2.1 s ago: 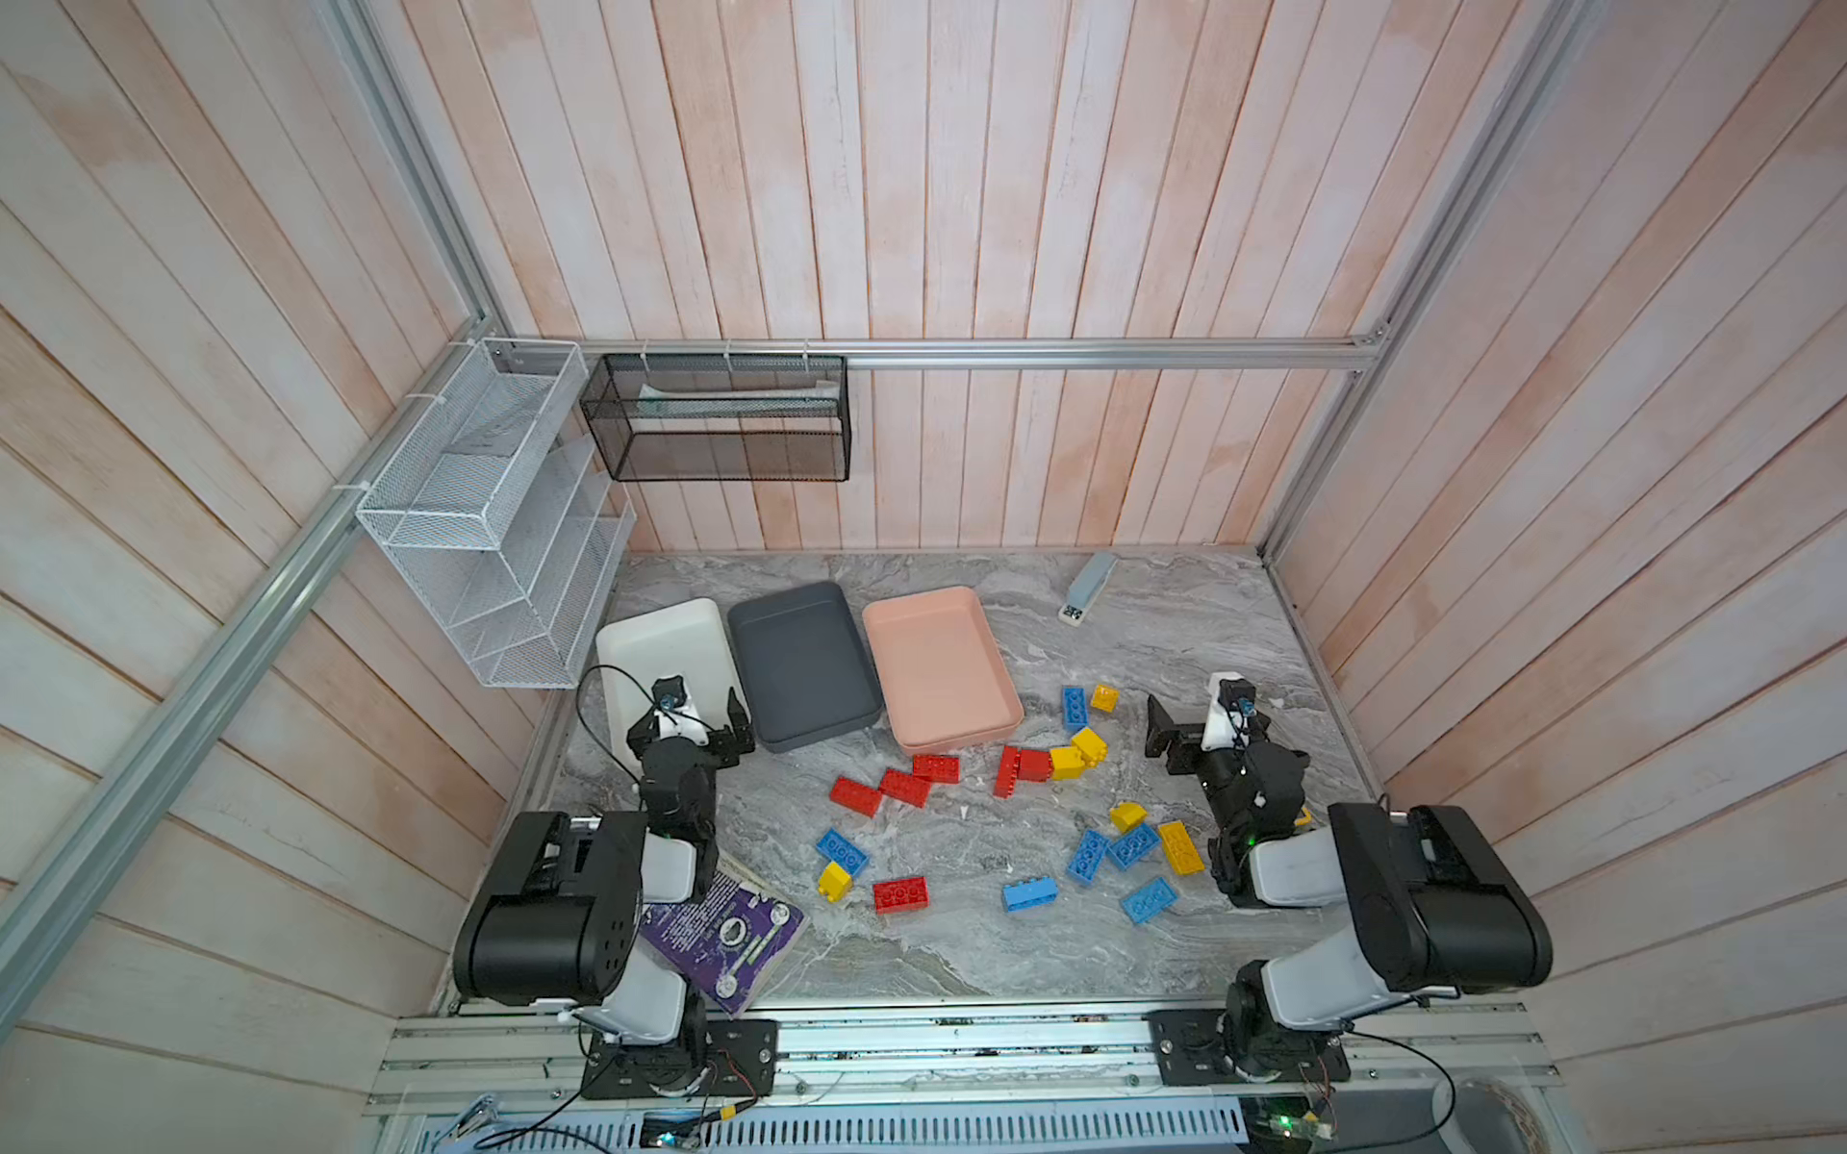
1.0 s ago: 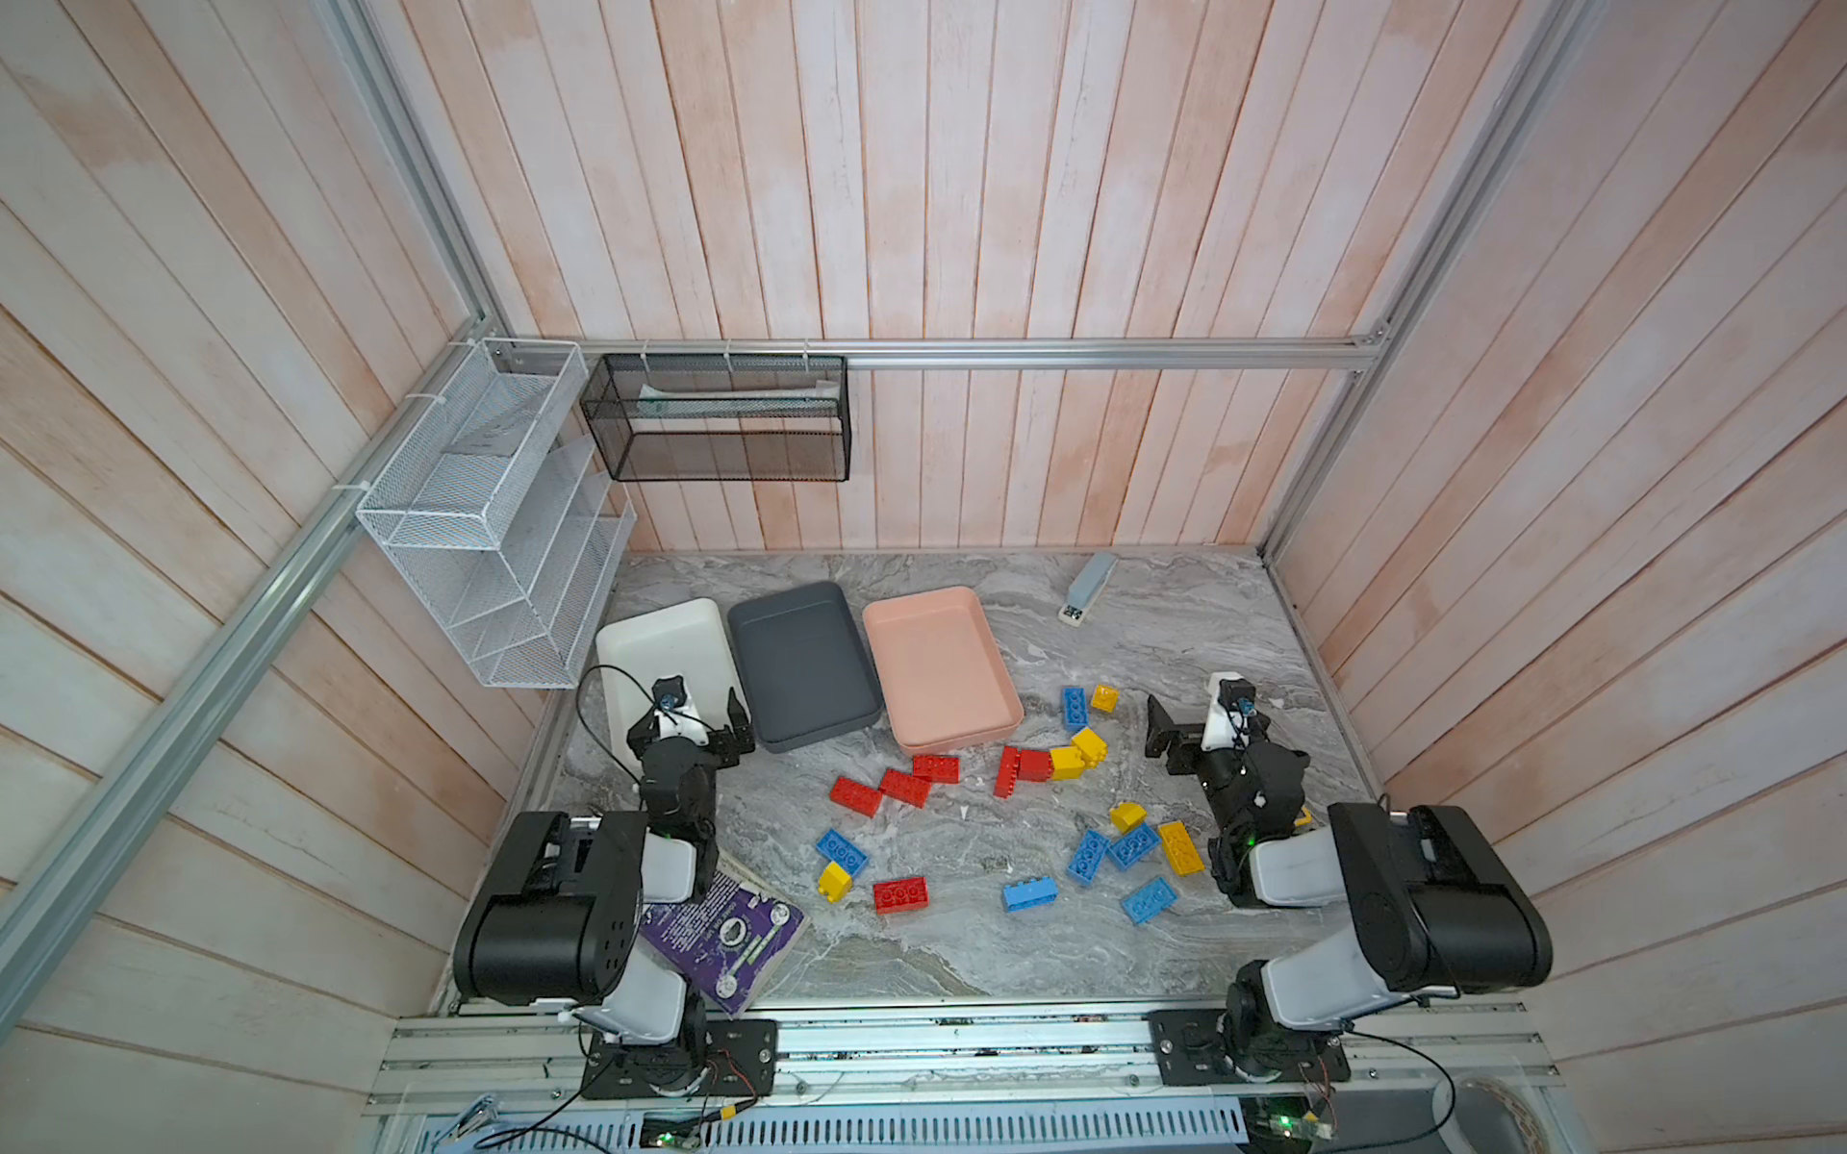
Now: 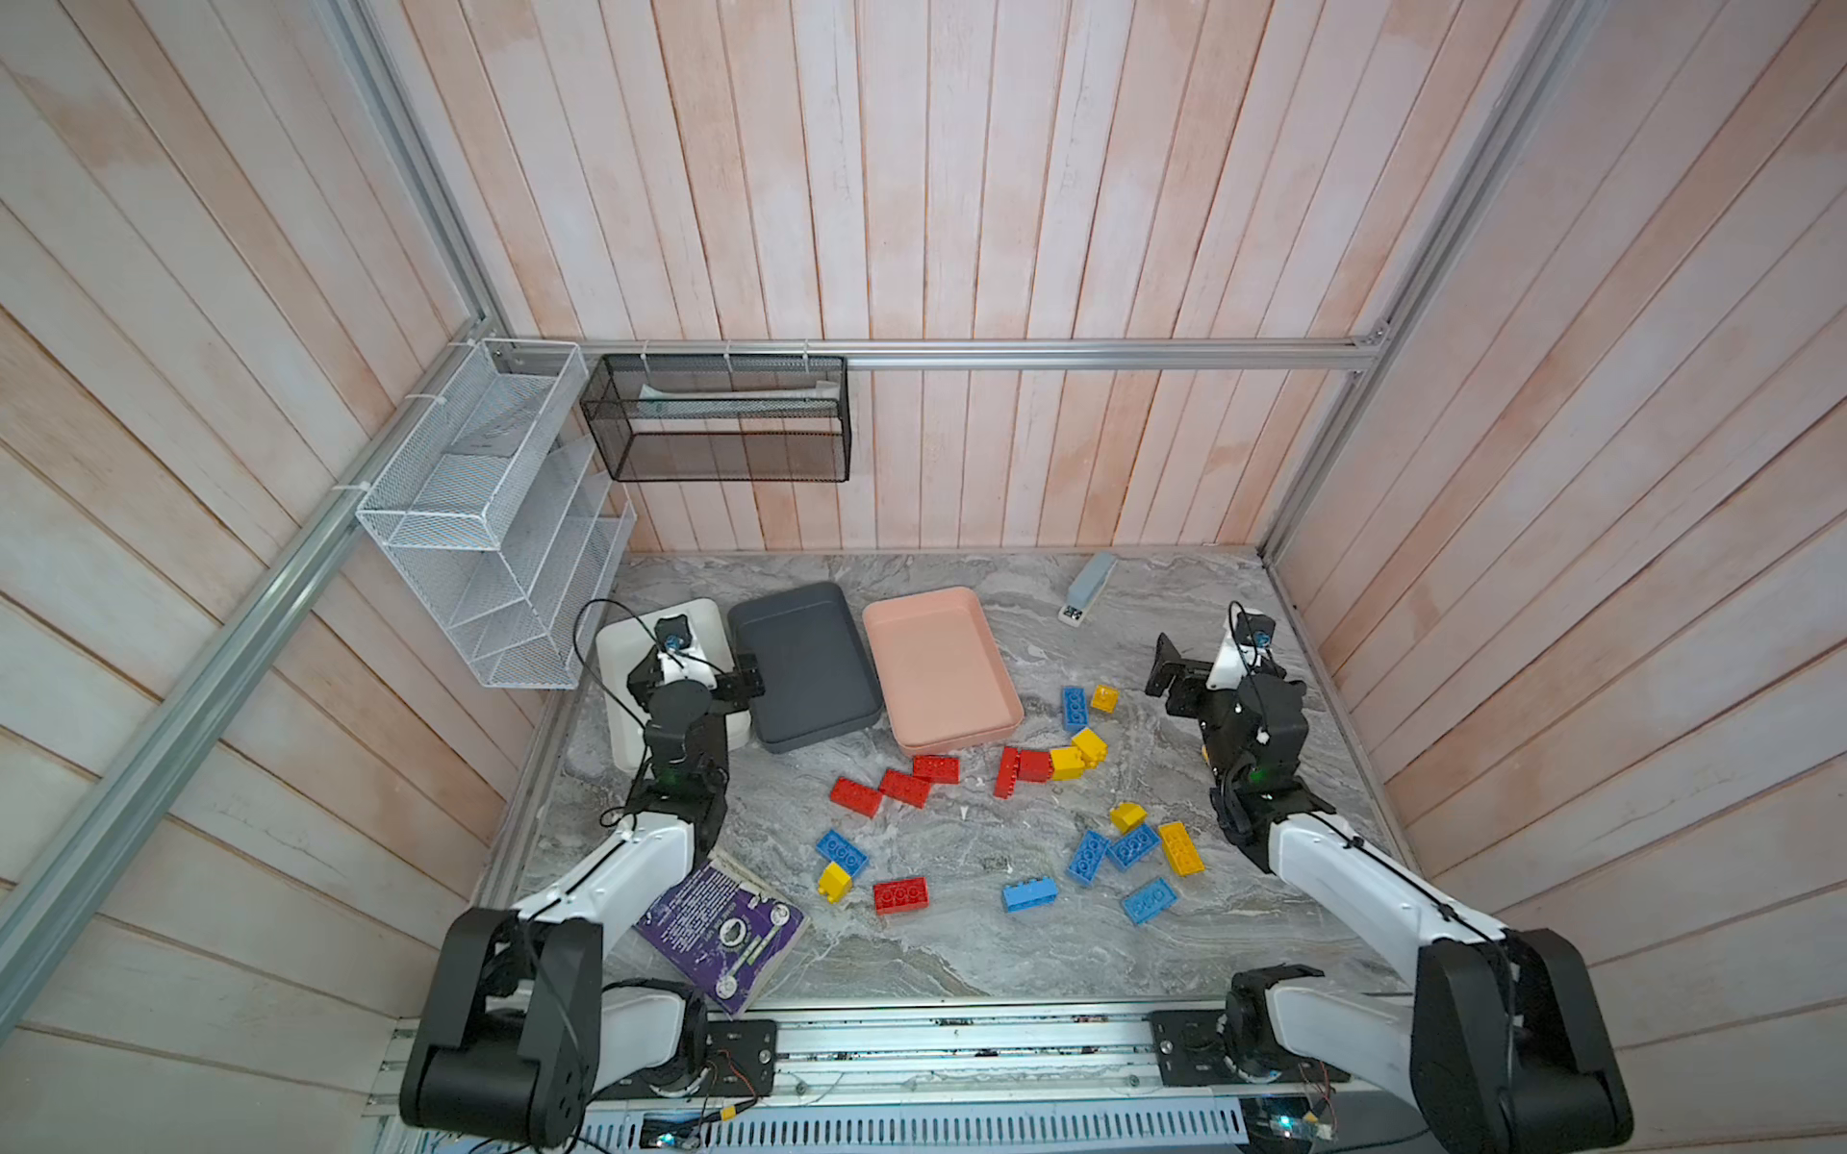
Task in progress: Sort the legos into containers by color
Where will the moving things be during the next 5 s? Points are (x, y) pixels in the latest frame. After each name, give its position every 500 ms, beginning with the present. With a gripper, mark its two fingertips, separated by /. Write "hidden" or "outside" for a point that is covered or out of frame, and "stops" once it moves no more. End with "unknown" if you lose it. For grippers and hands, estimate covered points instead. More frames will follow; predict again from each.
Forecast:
red lego brick: (1004, 770) (1004, 770) hidden hidden hidden hidden hidden (967, 702) (959, 660) (955, 662) (978, 681)
robot's left gripper: (658, 646)/(735, 631) (653, 658)/(728, 626) (668, 714)/(741, 685) (687, 712)/(760, 687) (692, 712)/(765, 689) (695, 713)/(768, 690) (703, 713)/(776, 692) (693, 720)/(768, 697) (712, 727)/(785, 706) (744, 728)/(808, 710) (768, 740)/(830, 729)
robot's right gripper: (1162, 637)/(1238, 647) (1068, 681)/(1119, 680) (991, 759)/(1031, 760) (983, 779)/(1025, 787) (987, 777)/(1015, 781) (994, 777)/(1012, 779) (986, 760)/(1005, 761) (953, 723)/(971, 721) (962, 660)/(978, 659) (948, 674)/(964, 673) (946, 671)/(982, 667)

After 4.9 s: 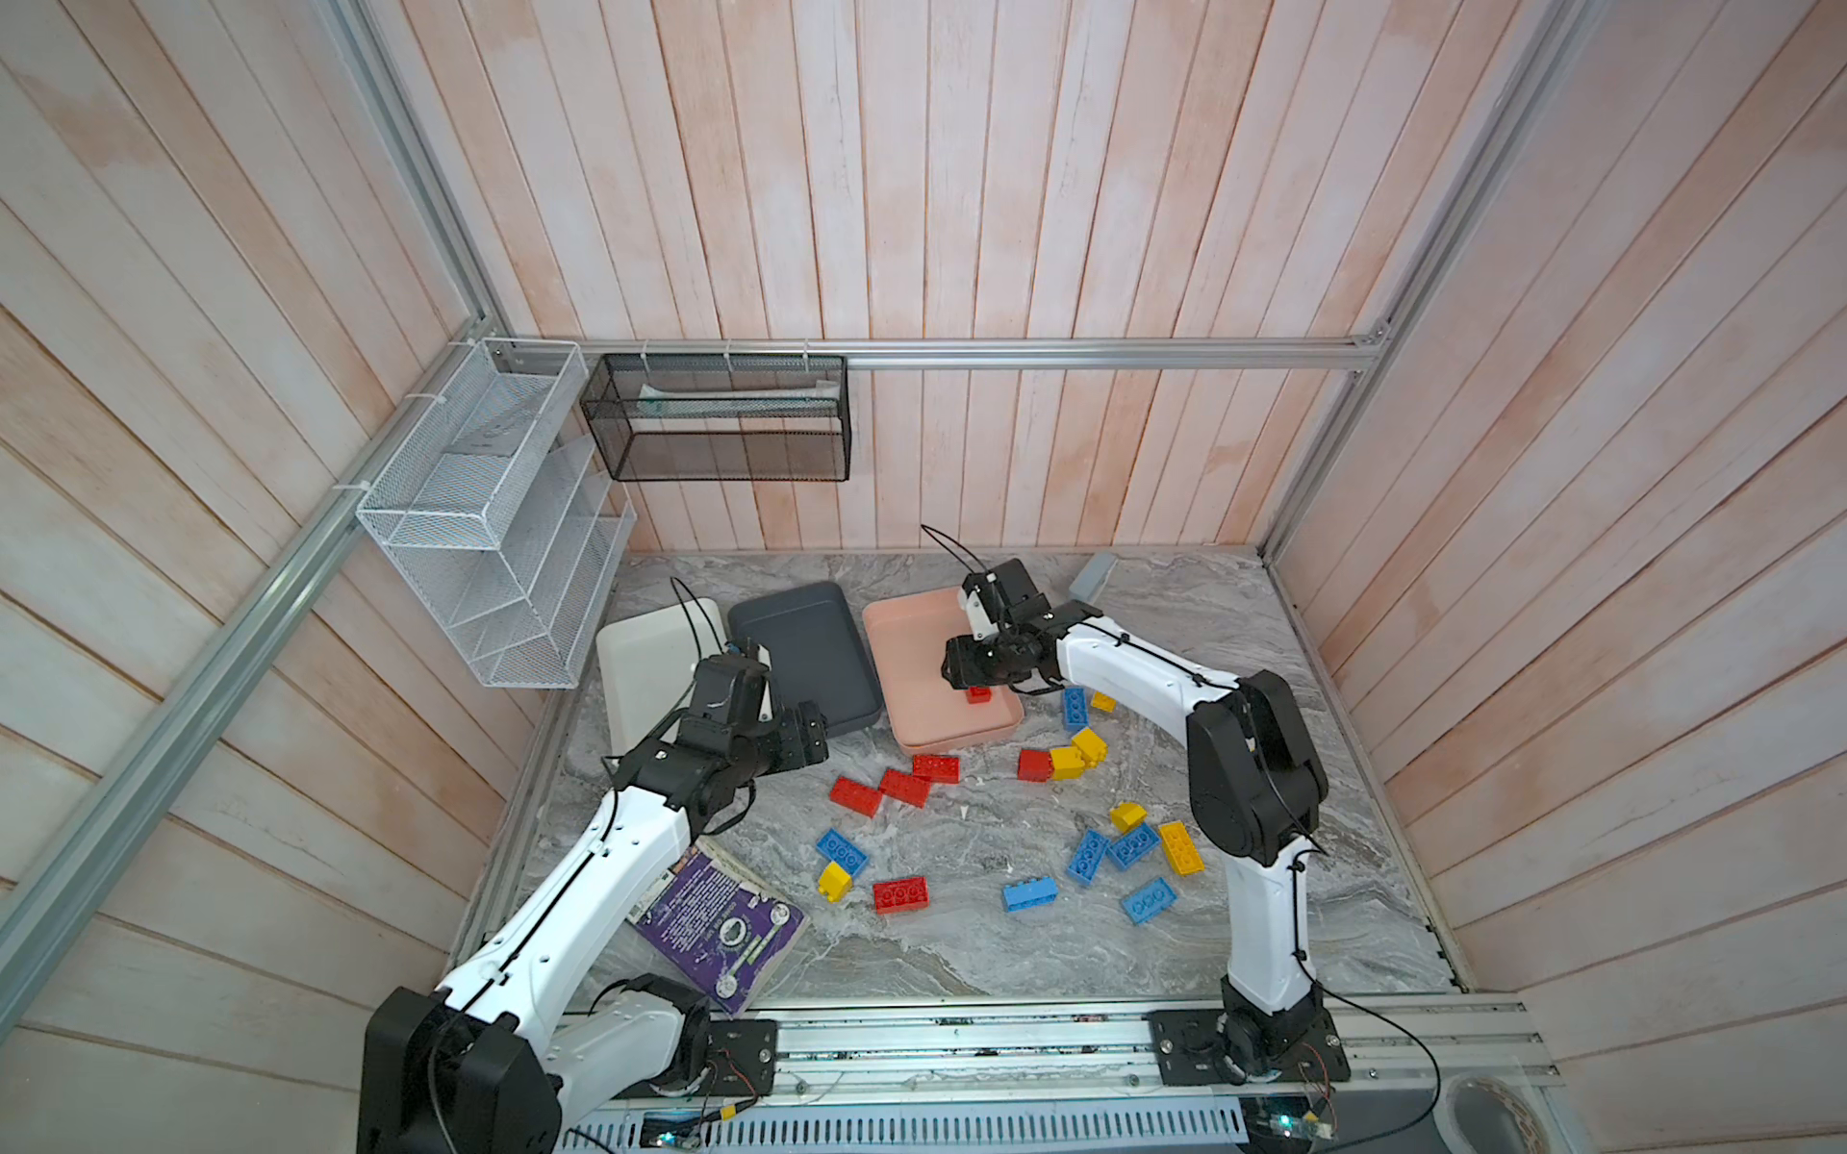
red lego brick: (854, 793) (854, 793) (854, 793) hidden hidden hidden hidden hidden hidden (921, 692) (921, 692)
robot's left gripper: (762, 737)/(825, 724) (797, 763)/(868, 767) (807, 769)/(876, 782) (826, 772)/(892, 792) (828, 790)/(885, 810) (838, 791)/(878, 806) (839, 768)/(882, 782) (875, 677)/(919, 690) (902, 662)/(943, 674) (899, 649)/(954, 665) (874, 619)/(943, 637)
robot's right gripper: (941, 672)/(976, 669) (985, 704)/(1036, 693) (1020, 751)/(1067, 734) (1027, 744)/(1077, 729) (1026, 744)/(1075, 730) (1026, 746)/(1074, 733) (1026, 745)/(1075, 732) (1029, 743)/(1077, 730) (1030, 745)/(1078, 733) (1030, 745)/(1079, 733) (1013, 749)/(1062, 729)

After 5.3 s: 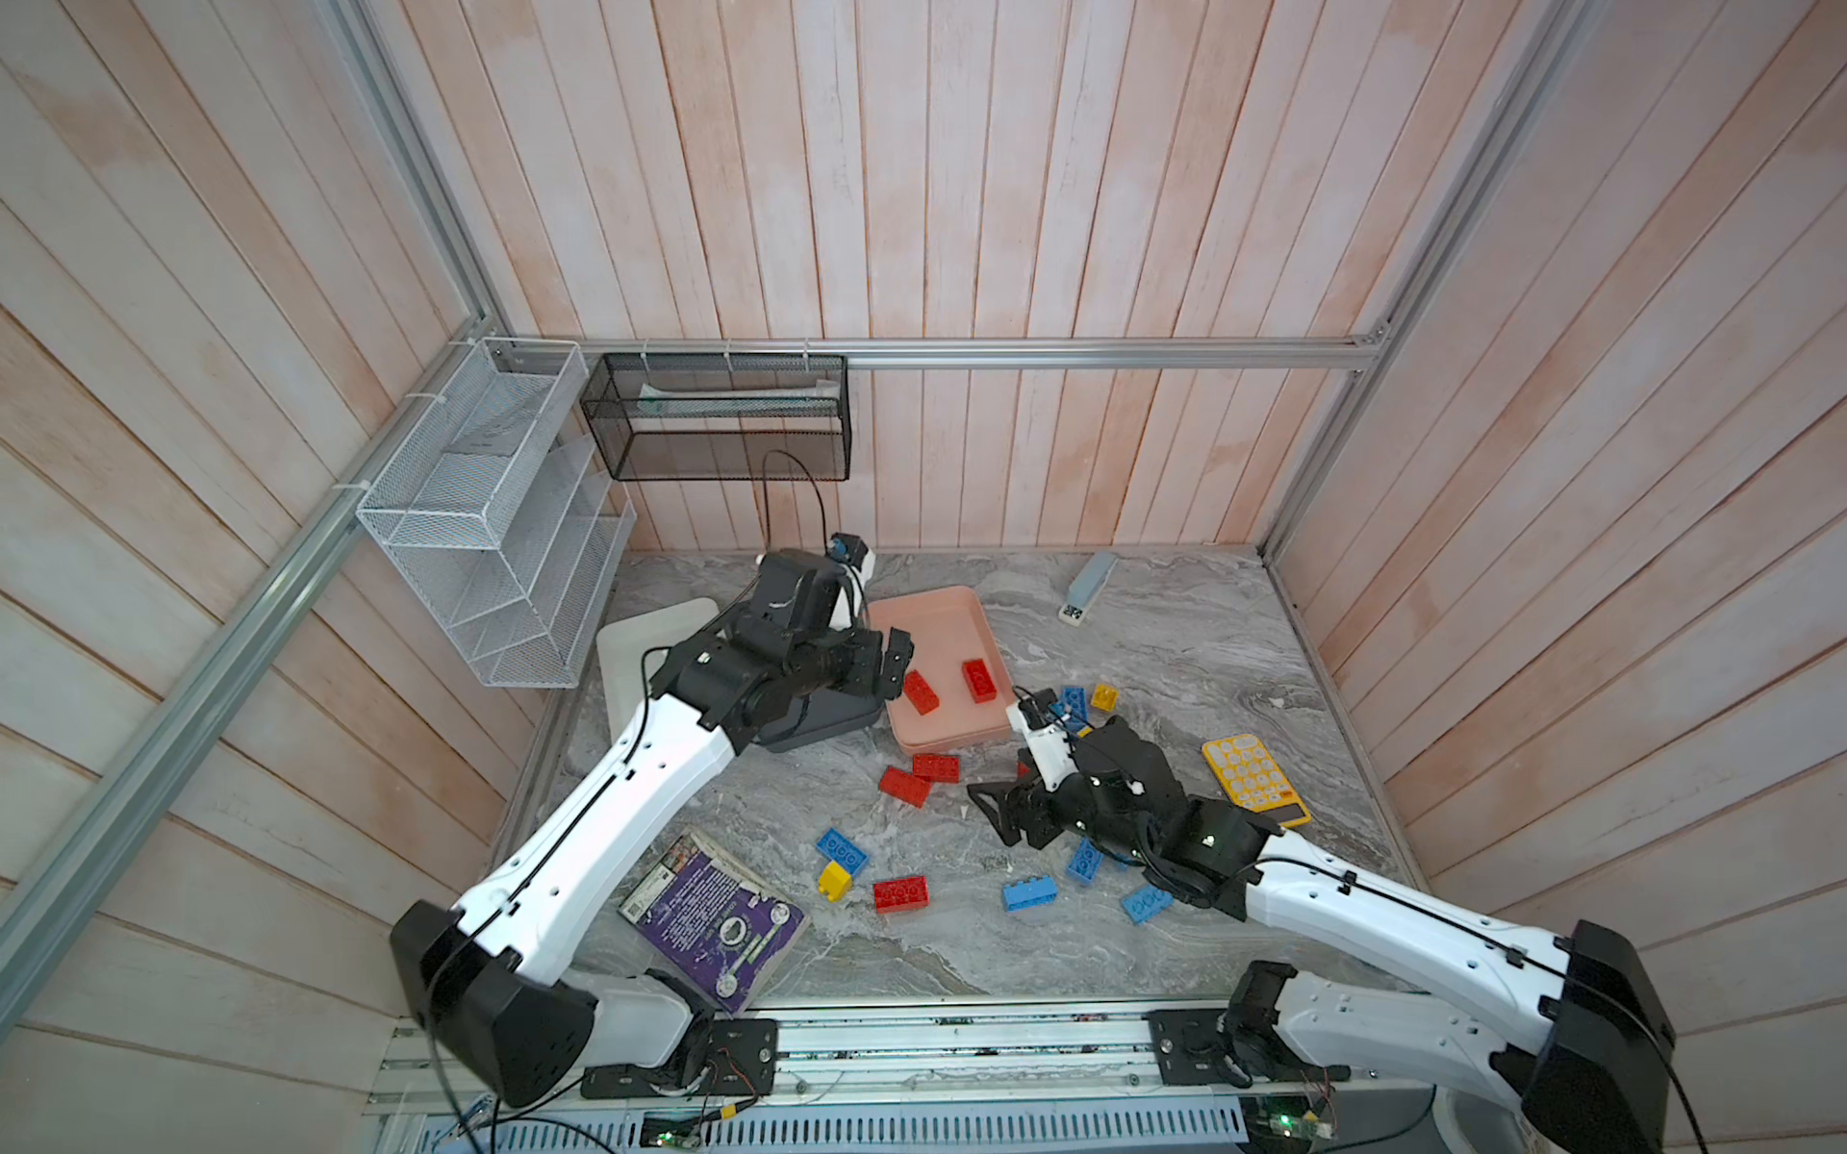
red lego brick: (900, 894) (900, 894) (896, 893) (890, 892) (891, 884) (902, 865) (914, 845) (940, 789) (962, 700) (951, 681) (958, 701)
robot's left gripper: (834, 633)/(910, 651) (762, 704)/(841, 719) (725, 717)/(807, 726) (714, 716)/(797, 723) (713, 716)/(797, 722) (712, 715)/(795, 720) (709, 718)/(793, 719) (723, 747)/(802, 749) (776, 795)/(843, 790) (794, 808)/(859, 799) (800, 801)/(867, 794)
robot's right gripper: (970, 789)/(1018, 757) (932, 920)/(971, 868) (902, 916)/(936, 867) (899, 911)/(921, 877) (884, 904)/(900, 878) (887, 903)/(901, 880) (908, 895)/(924, 874) (952, 834)/(972, 819) (957, 722)/(978, 715) (942, 683)/(961, 678) (941, 668)/(977, 659)

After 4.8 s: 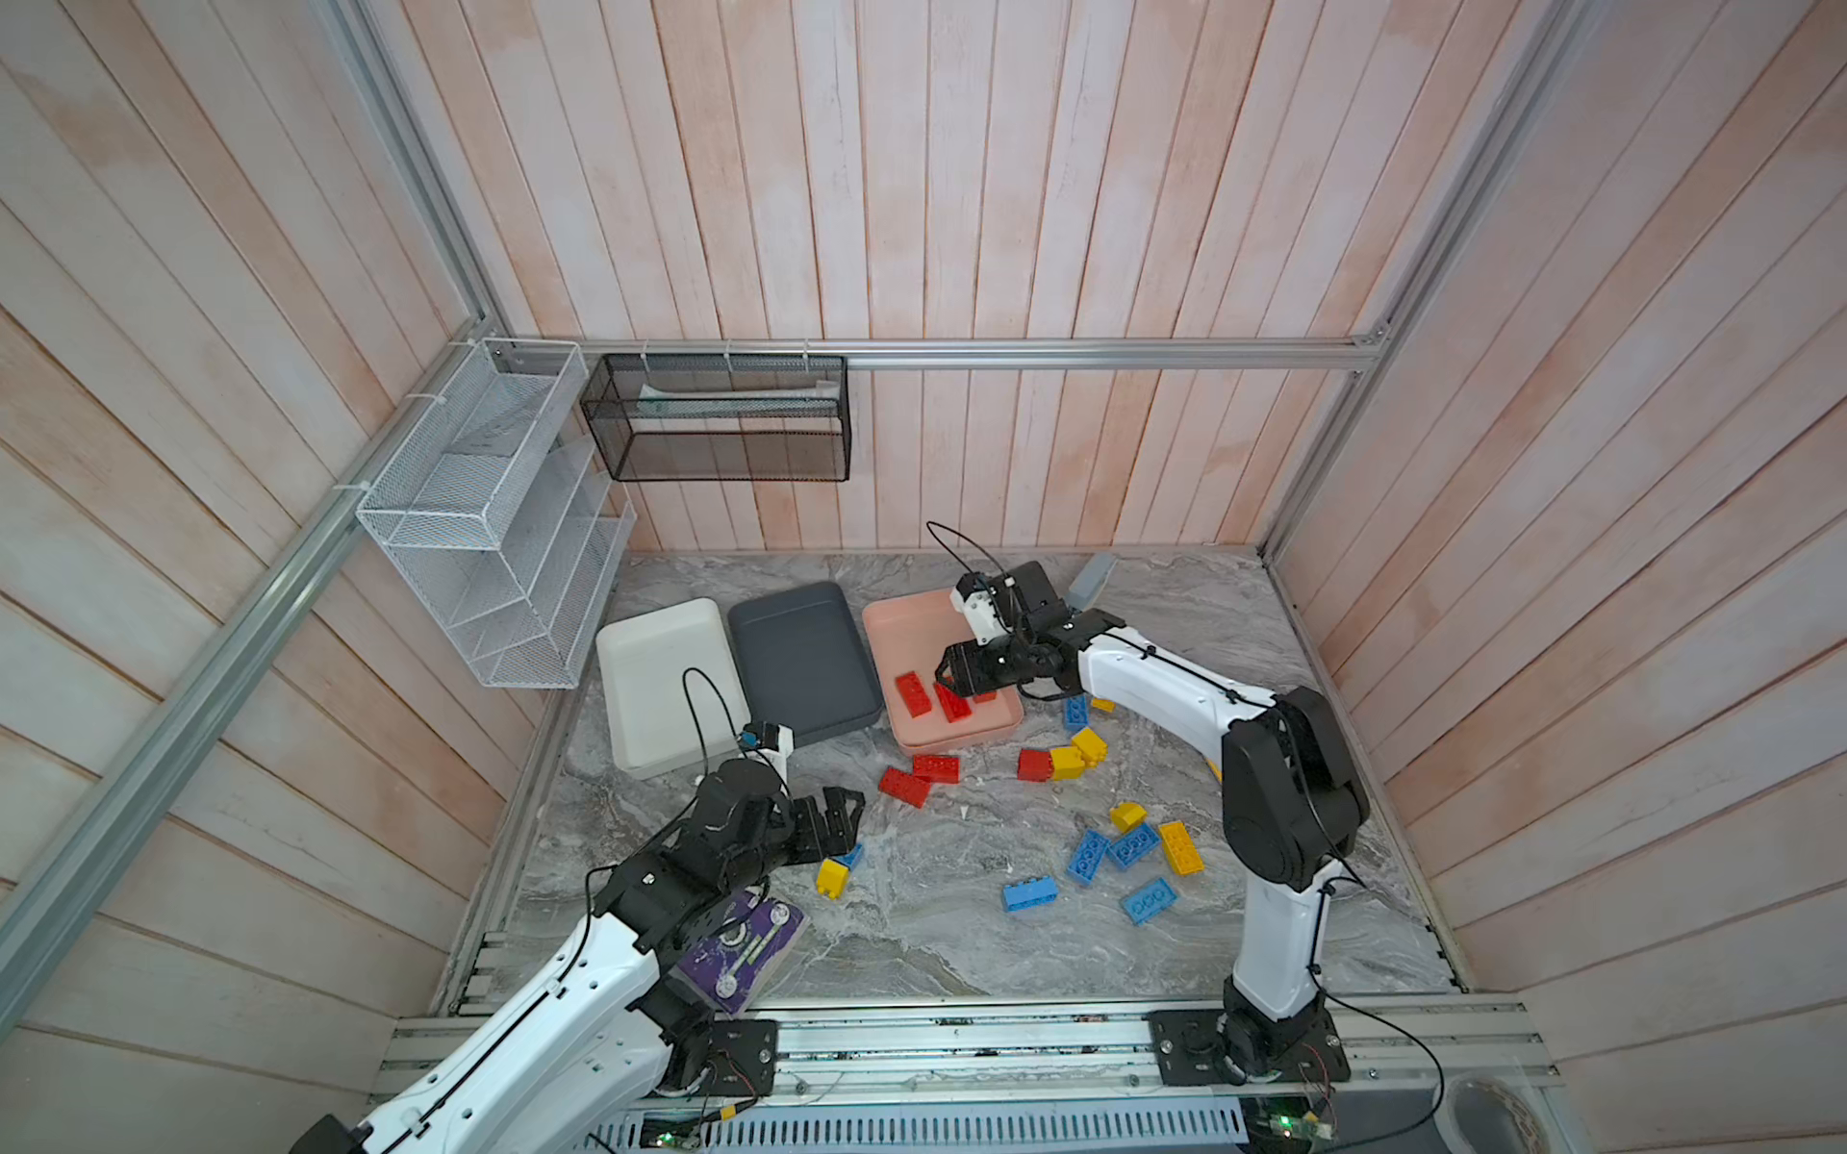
red lego brick: (903, 785) (903, 785) (903, 785) hidden hidden hidden hidden hidden hidden hidden (929, 687)
robot's left gripper: (796, 808)/(862, 799) (803, 770)/(874, 768) (829, 767)/(900, 780) (863, 769)/(927, 795) (877, 771)/(936, 801) (886, 774)/(928, 796) (887, 773)/(927, 794) (883, 747)/(928, 767) (916, 681)/(960, 702) (913, 664)/(953, 679) (910, 646)/(964, 666)
robot's right gripper: (935, 677)/(970, 668) (975, 677)/(1016, 664) (1028, 739)/(1075, 725) (1050, 740)/(1103, 731) (1062, 736)/(1116, 731) stops

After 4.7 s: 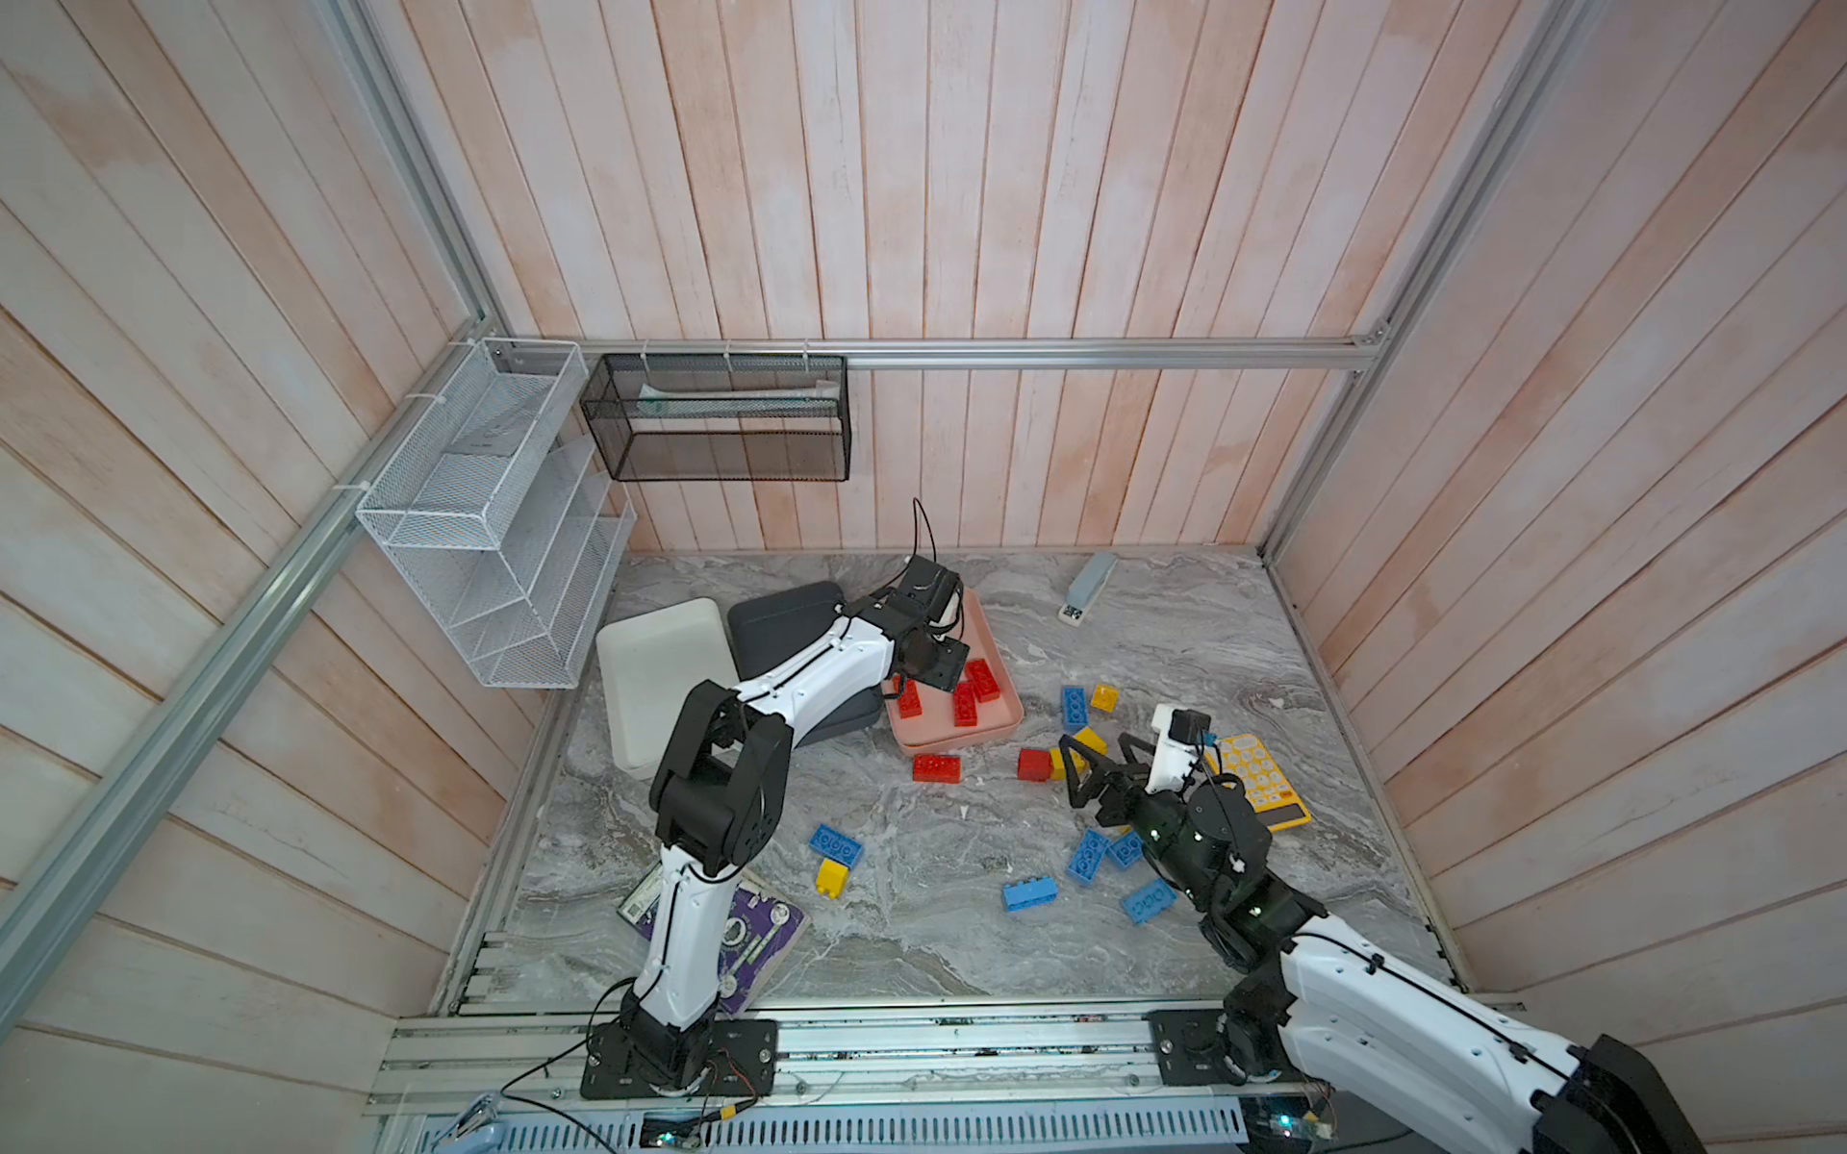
robot's left gripper: (915, 655)/(956, 669) (904, 650)/(959, 671) (848, 643)/(916, 660) (768, 705)/(841, 723) (760, 732)/(832, 752) stops
robot's right gripper: (1064, 738)/(1119, 737) (1065, 735)/(1123, 737) (1006, 717)/(1068, 718) (934, 757)/(1001, 757) (912, 771)/(980, 772) (892, 760)/(959, 761) (905, 761)/(954, 762) (913, 768)/(960, 767) (897, 738)/(944, 733) (893, 661)/(936, 658) (895, 650)/(937, 647)

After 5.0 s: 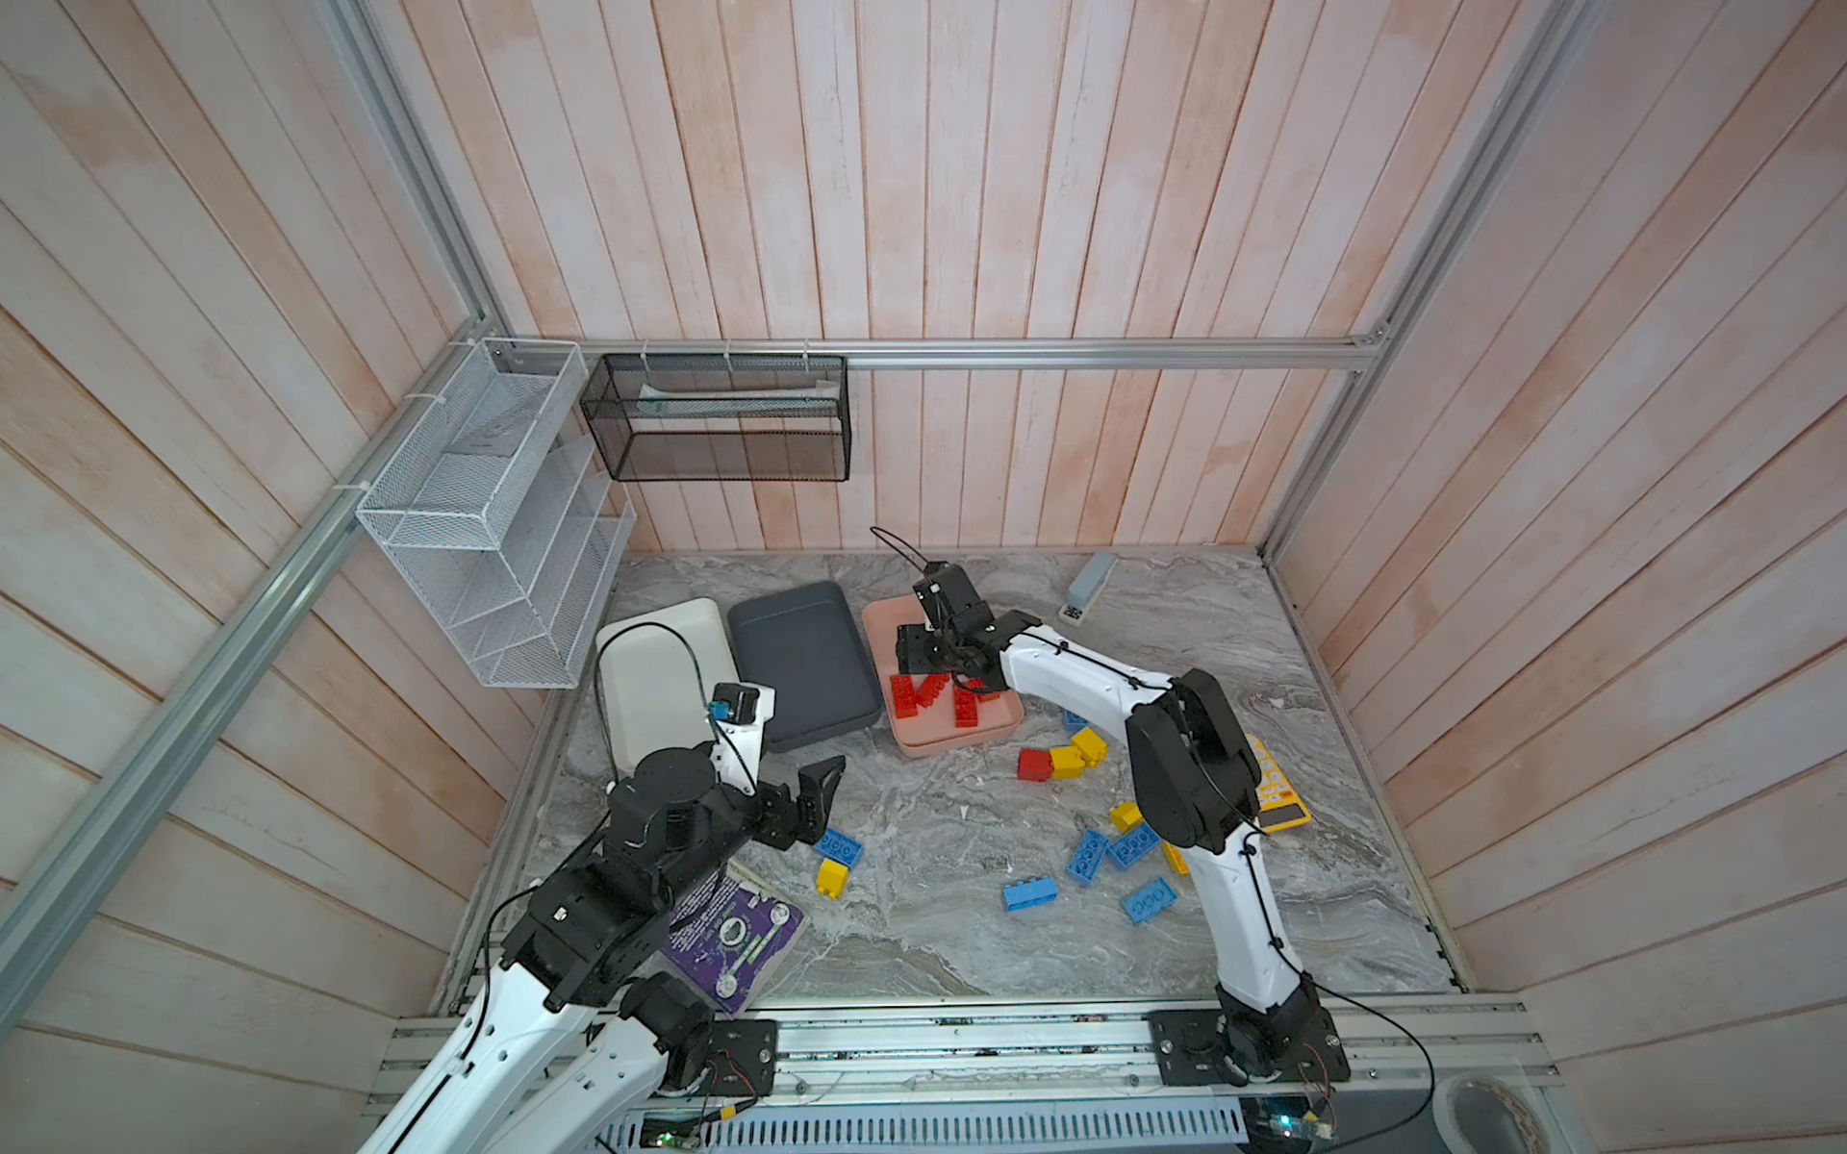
robot's left gripper: (772, 741)/(843, 762) (778, 741)/(848, 762) (820, 766)/(891, 792) (914, 750)/(983, 779) (984, 742)/(1046, 769) (1004, 747)/(1055, 768) (1006, 754)/(1050, 773) (1025, 750)/(1052, 761) (1023, 745)/(1051, 757) (1029, 694)/(1059, 705) (954, 644)/(983, 649)
robot's right gripper: (895, 650)/(937, 647) (899, 648)/(952, 643) (997, 659)/(1047, 665) (1129, 677)/(1165, 705) (1152, 678)/(1188, 709) stops

